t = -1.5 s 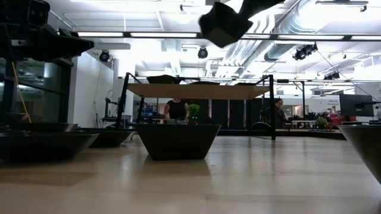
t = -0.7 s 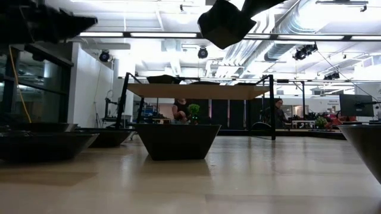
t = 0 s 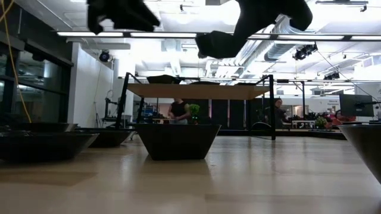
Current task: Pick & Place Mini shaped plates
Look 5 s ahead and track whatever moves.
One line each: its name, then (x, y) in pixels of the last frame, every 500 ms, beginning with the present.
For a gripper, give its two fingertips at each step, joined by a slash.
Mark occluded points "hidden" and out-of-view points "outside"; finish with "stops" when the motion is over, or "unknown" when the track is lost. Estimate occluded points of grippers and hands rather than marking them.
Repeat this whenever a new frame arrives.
small black square bowl: (220, 45) (221, 48) (222, 50) (223, 50) (222, 50) (223, 50) (225, 49) (224, 44) (217, 41) (189, 44) (167, 52)
robot's left gripper: (158, 11)/(153, 16) (187, 12)/(180, 20) (202, 20)/(194, 28) (208, 25)/(200, 33) (210, 31)/(202, 40) (209, 32)/(205, 37) (207, 35)/(207, 35) (209, 32)/(209, 32) (203, 30)/(203, 30) (171, 25)/(171, 25) (156, 45)/(156, 45)
robot's right gripper: (234, 43)/(234, 43) (236, 46)/(236, 46) (238, 48)/(238, 48) (238, 48)/(238, 48) (238, 48)/(238, 48) (238, 48)/(238, 48) (238, 48)/(238, 47) (235, 43)/(227, 39) (235, 11)/(228, 5) (245, 6)/(242, 4) (247, 9)/(244, 7)

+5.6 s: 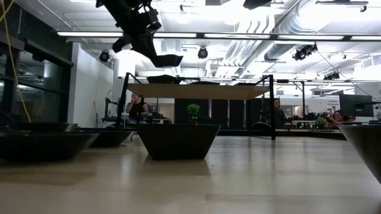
small black square bowl: (167, 61) (164, 67) (164, 67) (164, 68) (164, 69) (164, 73) (164, 77) stops
robot's left gripper: (155, 53)/(155, 53) (153, 59)/(153, 59) (152, 59)/(152, 59) (152, 59)/(151, 59) (152, 59)/(152, 59) (153, 63)/(153, 63) (154, 62)/(152, 63) (153, 57)/(150, 59) (144, 46)/(140, 47) (138, 23)/(131, 24) outside
robot's right gripper: (248, 9)/(244, 7) (248, 9)/(244, 8) (249, 9)/(244, 8) (249, 9)/(244, 8) (249, 9)/(244, 8) (249, 9)/(244, 8) (250, 10)/(245, 9) (250, 9)/(245, 9) (256, 8)/(250, 12) outside/(275, 7) outside/(348, 14)

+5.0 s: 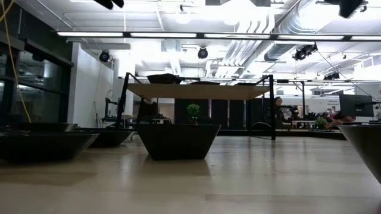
small black square bowl: (380, 155) (380, 155) (380, 155) (380, 155) (380, 155) (380, 155) (379, 155) (363, 135) (324, 85) (273, 49) (229, 37)
robot's left gripper: outside outside outside outside outside outside outside outside outside (176, 18)/(166, 25) (180, 4)/(169, 13)
robot's right gripper: outside/(348, 14) outside outside outside outside outside outside outside (374, 90)/(373, 89) (314, 64)/(313, 64) (269, 42)/(268, 42)

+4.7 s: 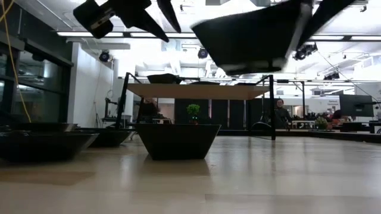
small black square bowl: (250, 38) (214, 37) (194, 39) (191, 34) (189, 29) (189, 30) (190, 34) (185, 53) (175, 55) (168, 51) (165, 50)
robot's left gripper: (180, 11)/(170, 19) (176, 2)/(166, 11) (173, 4)/(162, 14) (175, 18)/(164, 27) (176, 17)/(165, 26) (171, 21)/(170, 22) (170, 20)/(170, 20) (162, 39)/(162, 39) (155, 39)/(155, 39) (152, 33)/(152, 33) (147, 47)/(147, 47)
robot's right gripper: (294, 51)/(293, 51) (257, 48)/(256, 48) (235, 47)/(234, 47) (230, 36)/(229, 36) (228, 33)/(227, 32) (227, 32)/(226, 31) (229, 32)/(223, 30) (239, 22)/(222, 11) (275, 16)/(266, 17) (262, 65)/(255, 63) (232, 64)/(234, 62)

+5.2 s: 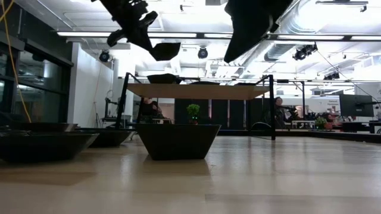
small black square bowl: (164, 51) (166, 64) (167, 65) (165, 70) (163, 75) (163, 78) stops
robot's left gripper: (151, 44)/(151, 44) (154, 55)/(154, 55) (154, 54)/(154, 54) (152, 60)/(152, 60) (153, 60)/(153, 61) (154, 58)/(152, 59) (144, 48)/(141, 48) (130, 37)/(126, 37) (112, 32)/(106, 34) (103, 33)/(96, 36) (102, 37)/(96, 40)
robot's right gripper: (226, 62)/(230, 60) (243, 67)/(247, 64) (245, 75)/(249, 72) (246, 82)/(250, 79) (246, 82)/(250, 79) (248, 85)/(251, 81) (238, 62)/(234, 64) (217, 65)/(218, 69) (220, 96)/(229, 104) (214, 113)/(227, 122) (196, 124)/(217, 137)

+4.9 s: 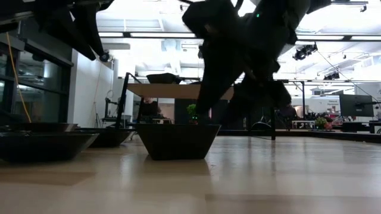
small black square bowl: (177, 141) (177, 141) (177, 141) (180, 141) (184, 141) (187, 134) (187, 104) (187, 66) (189, 58) (196, 40) (198, 38)
robot's left gripper: (102, 37)/(96, 40) (102, 38)/(95, 40) (102, 37)/(95, 40) (102, 37)/(95, 40) (102, 37)/(95, 40) (104, 36)/(97, 38) (106, 33)/(100, 36) (120, 24)/(115, 27) (143, 6)/(141, 8) (156, 26)/(157, 28) (170, 22)/(169, 25)
robot's right gripper: (198, 115)/(219, 129) (194, 126)/(214, 138) (198, 129)/(212, 137) (198, 136)/(211, 143) (202, 139)/(210, 144) (204, 140)/(205, 141) (194, 96)/(194, 96) (198, 64)/(199, 64) (195, 60)/(195, 60) (214, 29)/(214, 29) (210, 32)/(210, 32)

